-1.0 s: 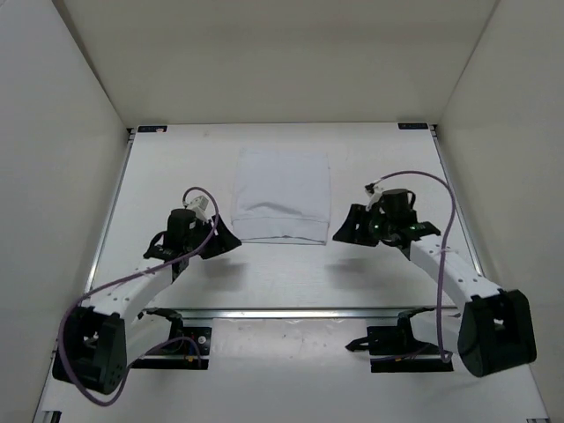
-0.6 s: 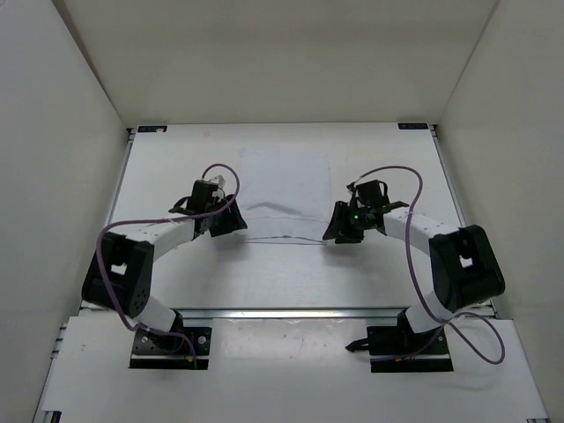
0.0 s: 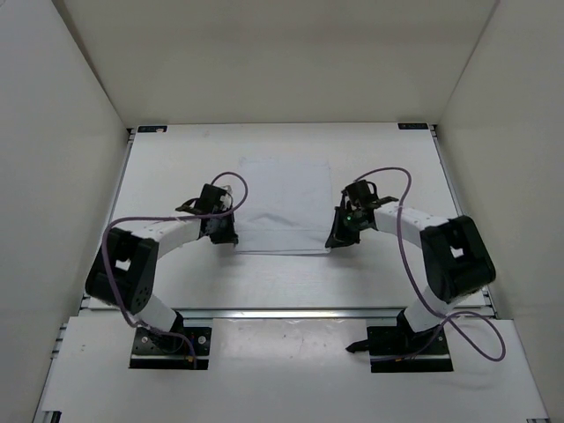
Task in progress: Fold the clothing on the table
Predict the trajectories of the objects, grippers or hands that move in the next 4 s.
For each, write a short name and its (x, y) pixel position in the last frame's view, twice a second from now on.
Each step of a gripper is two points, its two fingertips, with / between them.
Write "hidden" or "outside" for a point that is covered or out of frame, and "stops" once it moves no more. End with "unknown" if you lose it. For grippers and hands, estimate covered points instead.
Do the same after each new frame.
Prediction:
white cloth garment: (284, 207) (286, 223) (286, 229) (291, 234) (291, 218) (288, 213) (297, 222) (297, 232) (282, 234)
left gripper: (238, 241)/(235, 243) (239, 262)/(236, 263) (240, 272)/(237, 273) (242, 251)/(240, 252) (247, 199)/(242, 206) (244, 204)/(237, 212) (253, 231)/(248, 234) (264, 248)/(261, 249) (264, 248)/(261, 249)
right gripper: (325, 246)/(328, 248) (329, 263)/(332, 264) (327, 270)/(330, 272) (335, 258)/(338, 260) (341, 206)/(349, 211) (334, 217)/(346, 223) (339, 232)/(346, 234) (322, 233)/(324, 234) (270, 236)/(272, 237)

